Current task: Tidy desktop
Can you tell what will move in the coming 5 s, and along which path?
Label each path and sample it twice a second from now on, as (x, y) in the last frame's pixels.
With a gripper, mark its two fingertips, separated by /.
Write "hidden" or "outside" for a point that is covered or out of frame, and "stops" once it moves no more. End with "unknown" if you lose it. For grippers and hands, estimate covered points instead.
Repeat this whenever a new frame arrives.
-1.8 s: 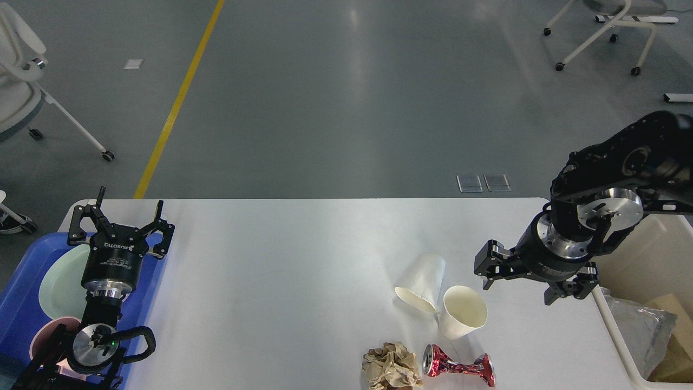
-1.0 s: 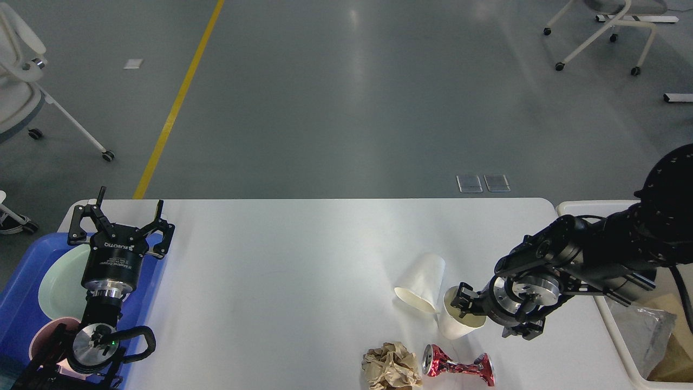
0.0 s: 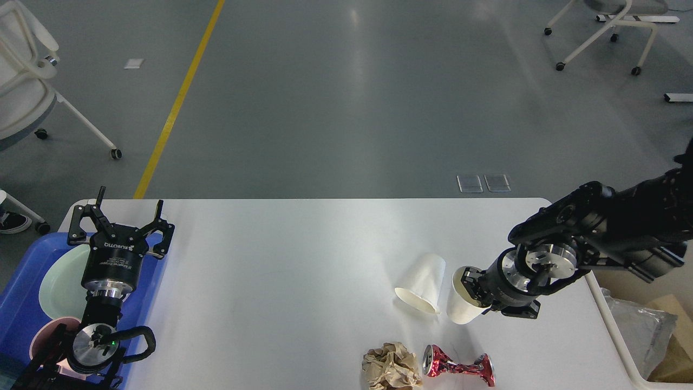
white paper cup: (467, 296) (511, 270) (555, 245) (621, 242) (665, 285) (665, 317) (650, 321) (636, 324) hidden hidden hidden
robot's right gripper: (481, 313)/(481, 313) (504, 266)/(504, 266) (529, 263)/(529, 263) (659, 260)/(659, 260) outside (688, 337)/(688, 337) (663, 328)/(692, 349) (662, 311)/outside (672, 281)/outside (609, 213)/(666, 226) (519, 208)/(580, 203)

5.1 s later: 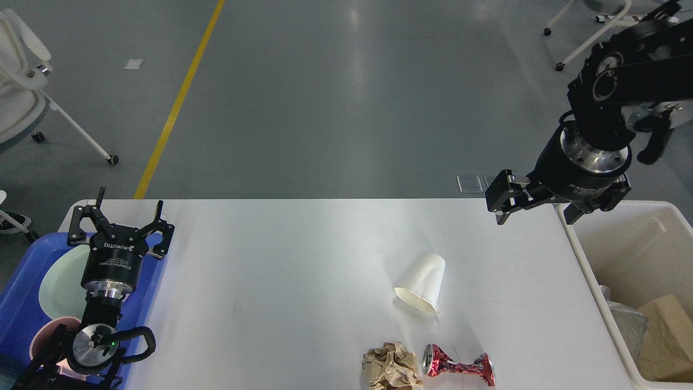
white paper cup: (421, 284) (421, 284) (421, 284) (421, 284) (421, 284) (421, 286) (424, 290) (435, 283) (478, 264) (542, 269) (605, 274)
robot's right gripper: (505, 218)/(568, 215) (492, 228)/(557, 231) (440, 226)/(490, 245) (408, 256)/(447, 279) (411, 263)/(445, 287) (409, 269)/(442, 291) (416, 279)/(429, 288) (426, 278)/(431, 281) (479, 246)/(479, 246) (491, 260)/(491, 260) (577, 253)/(577, 253)

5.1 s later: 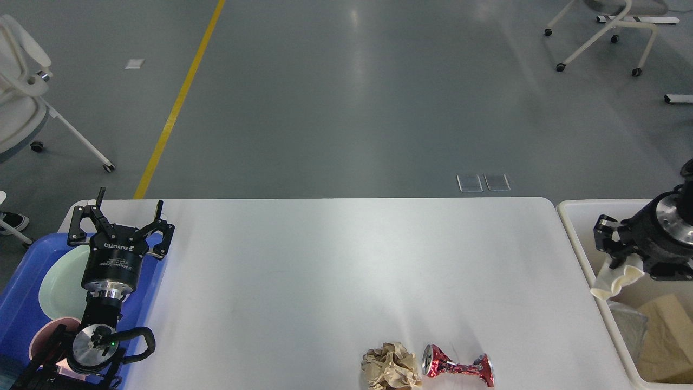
white paper cup: (618, 275) (670, 307) (655, 316) (651, 319) hidden hidden hidden hidden hidden hidden hidden
robot's right gripper: (606, 262)/(606, 262) (679, 299)/(679, 299) (657, 325)/(657, 325) (629, 312)/(671, 340) (638, 305)/(683, 337) (637, 297)/(683, 328) (588, 258)/(642, 270) (534, 253)/(593, 250) (505, 264)/(570, 263) (480, 277)/(542, 275) (383, 328)/(433, 311)

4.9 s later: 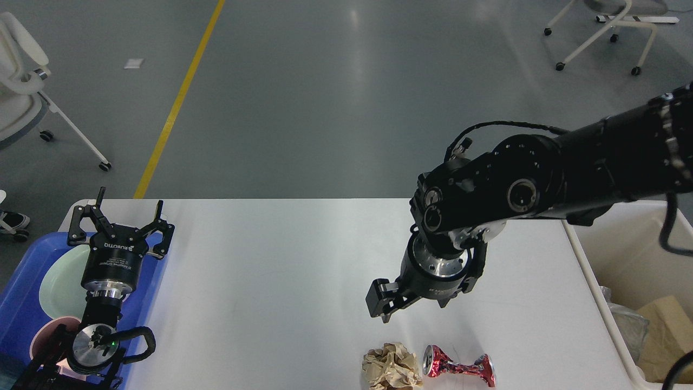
crumpled brown paper: (392, 367) (394, 370) (394, 373) (401, 377) (410, 378) (423, 360) (450, 325) (500, 294) (574, 284) (668, 301) (678, 347)
robot's right gripper: (391, 314)/(442, 300) (371, 373)/(414, 352) (365, 370)/(407, 355) (386, 374)/(397, 370) (396, 376)/(396, 376) (395, 369)/(395, 369) (433, 311)/(433, 311) (473, 275)/(473, 275) (562, 265)/(562, 265) (665, 281)/(665, 281) (685, 328)/(685, 328)

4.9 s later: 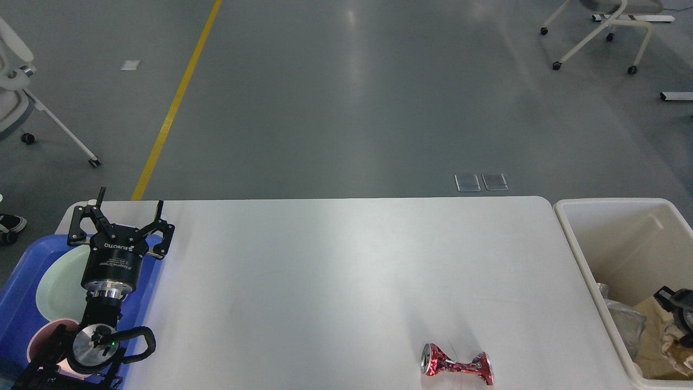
crumpled brown paper: (678, 347) hidden hidden hidden (622, 327) (622, 327) (622, 327) (622, 327) (622, 327) (622, 327) hidden
robot's right gripper: (689, 324)/(689, 324) (660, 336)/(660, 336) (634, 320)/(662, 348) (640, 310)/(678, 347) (644, 281)/(687, 313) (605, 232)/(658, 247) (557, 229)/(617, 233) (548, 243)/(615, 243) (529, 245)/(595, 244) (494, 275)/(543, 310) (450, 326)/(475, 372)

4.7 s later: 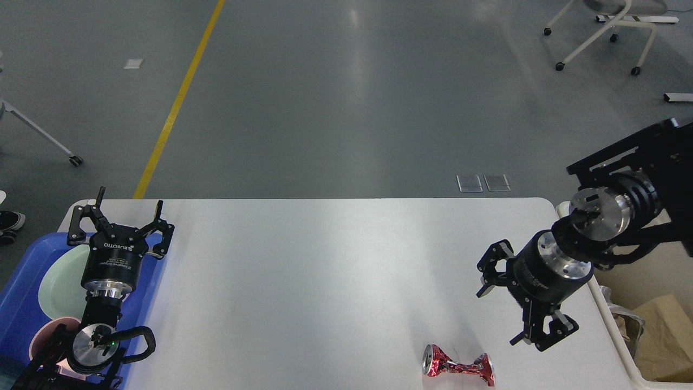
crushed red can: (458, 365) (458, 365) (458, 365) (458, 365) (457, 362) (456, 360) (472, 338) (496, 309) (494, 279) (574, 264) (645, 275)
robot's right gripper: (487, 288)/(521, 327) (442, 331)/(462, 376) (447, 343)/(461, 384) (456, 354)/(464, 380) (458, 366)/(458, 366) (457, 362)/(457, 362) (467, 338)/(467, 338) (491, 295)/(491, 295) (492, 257)/(492, 257) (576, 243)/(576, 243) (675, 256)/(675, 256)

